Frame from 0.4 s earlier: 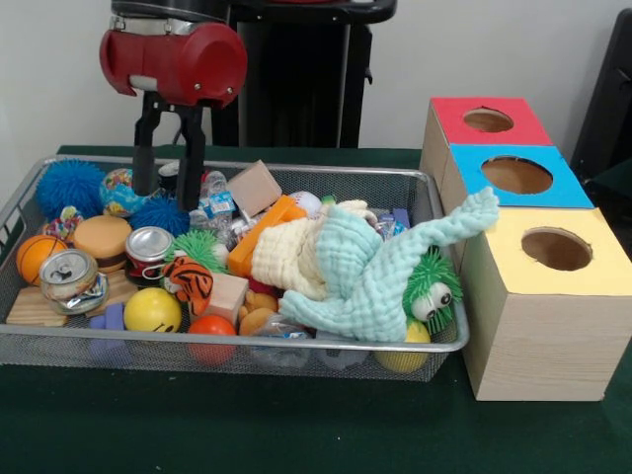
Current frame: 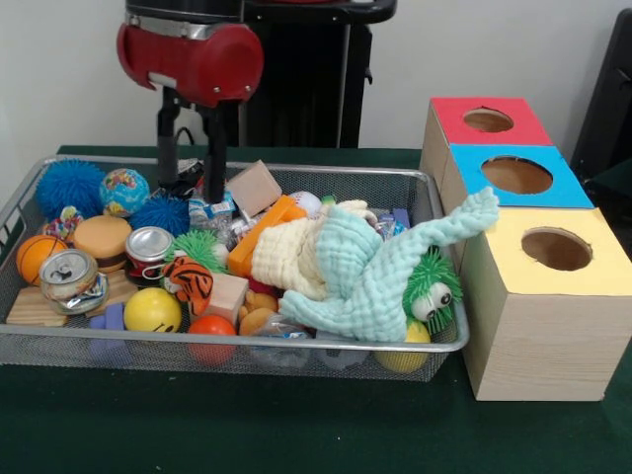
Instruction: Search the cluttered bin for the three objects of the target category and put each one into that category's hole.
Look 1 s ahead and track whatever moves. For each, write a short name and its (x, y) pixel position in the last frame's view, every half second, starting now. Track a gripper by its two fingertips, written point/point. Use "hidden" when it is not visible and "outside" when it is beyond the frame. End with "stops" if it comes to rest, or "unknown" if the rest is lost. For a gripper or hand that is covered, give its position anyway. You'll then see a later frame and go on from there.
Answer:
gripper: (188, 203)/(154, 189) (263, 199)/(225, 182) (270, 228)/(231, 210)

